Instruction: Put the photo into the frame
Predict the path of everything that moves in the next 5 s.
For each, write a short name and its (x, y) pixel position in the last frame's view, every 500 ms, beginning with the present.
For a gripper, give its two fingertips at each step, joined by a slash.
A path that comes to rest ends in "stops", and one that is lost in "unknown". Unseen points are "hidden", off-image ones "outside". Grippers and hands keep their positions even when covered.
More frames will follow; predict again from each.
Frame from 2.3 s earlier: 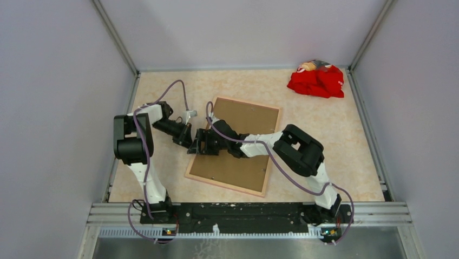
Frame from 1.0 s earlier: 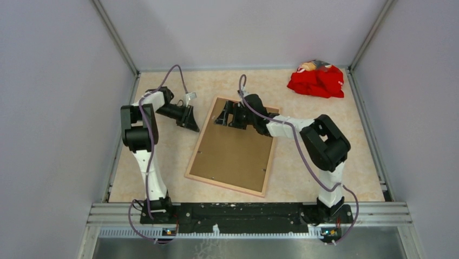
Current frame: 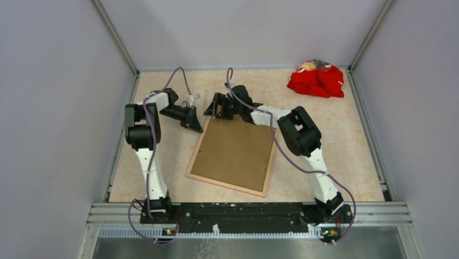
robot's left gripper: (203, 132)/(203, 132) (203, 132)/(203, 132) (203, 132)/(203, 132) (203, 132)/(203, 132) (195, 139)/(196, 139) (196, 153)/(197, 154) (208, 171)/(209, 173) (208, 173)/(210, 178) (186, 113)/(190, 117) (188, 127)/(190, 128) (190, 139)/(192, 140)
robot's right gripper: (205, 114)/(216, 117) (204, 114)/(215, 117) (204, 113)/(214, 116) (203, 113)/(214, 116) (249, 99)/(262, 107) (269, 116)/(283, 125) (234, 99)/(248, 104) (228, 100)/(243, 104) (262, 124)/(280, 130) (269, 150)/(285, 158) (273, 134)/(289, 143)

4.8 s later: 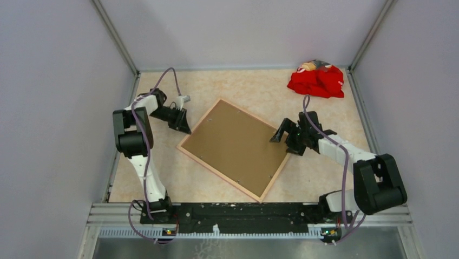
pink picture frame with photo: (238, 148) (244, 155) stops
robot's left gripper: (190, 133)/(191, 133) (191, 149)/(193, 150) (192, 138)/(194, 138) (194, 141)/(196, 141) (195, 141)/(196, 142) (195, 142)/(196, 142) (195, 142)/(196, 142) (195, 142)/(196, 142) (194, 142)/(195, 142) (187, 137)/(194, 141) (184, 133)/(191, 141)
robot's right gripper: (271, 140)/(286, 150) (273, 121)/(289, 129) (220, 130)/(236, 134) (200, 131)/(213, 136) (197, 130)/(210, 135) (197, 129)/(209, 133) (195, 128)/(207, 132) (194, 127)/(206, 132) (196, 129)/(209, 131) (217, 172)/(228, 161) (226, 193)/(234, 181)

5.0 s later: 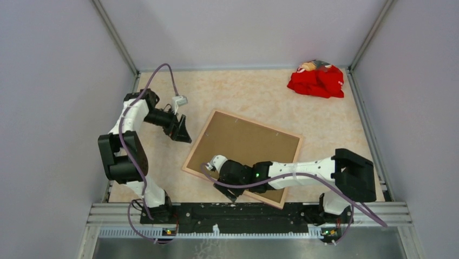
pink picture frame with photo: (244, 156) (244, 156) (249, 154) (246, 145) (243, 143) (241, 141) (240, 137) (239, 137) (237, 136) (236, 135) (238, 118)
robot's left gripper: (184, 133)/(191, 141) (185, 136)/(191, 146) (188, 144)/(189, 164) (200, 141)/(197, 161) (203, 137)/(200, 149) (201, 137)/(200, 141) (201, 131)/(200, 136) (201, 132)/(200, 136) (201, 130)/(200, 135) (201, 118)/(200, 141) (185, 83)/(196, 107)
robot's right gripper: (227, 193)/(234, 181) (230, 188)/(232, 185) (233, 182)/(233, 181) (225, 158)/(226, 158) (225, 156)/(225, 156) (225, 150)/(229, 146) (234, 149)/(239, 139) (233, 156)/(240, 139) (236, 154)/(241, 138) (238, 142)/(239, 138) (237, 110)/(240, 106)

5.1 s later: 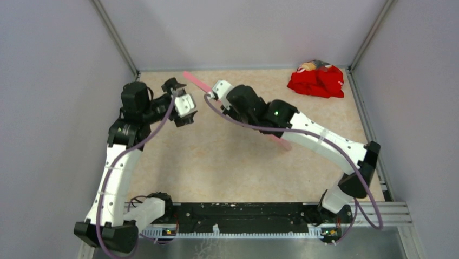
pink picture frame with photo: (239, 114) (267, 90) (274, 103) (263, 117) (249, 131) (239, 144) stops
robot's left gripper: (186, 86)/(196, 110) (179, 82)/(193, 101) (182, 96)/(196, 110) (183, 105)/(197, 118) (181, 108)/(195, 120) (180, 112)/(194, 123) (175, 115)/(189, 125) (173, 123)/(188, 129) (175, 130)/(191, 135) (175, 126)/(191, 131) (173, 124)/(191, 128)
robot's right gripper: (238, 112)/(240, 108) (258, 77)/(262, 76) (284, 81)/(287, 82) (286, 117)/(288, 119) (272, 140)/(274, 142) (266, 148)/(269, 150) (267, 144)/(281, 151) (291, 126)/(310, 132) (318, 125)/(338, 134) (321, 128)/(341, 137) (314, 122)/(335, 127)

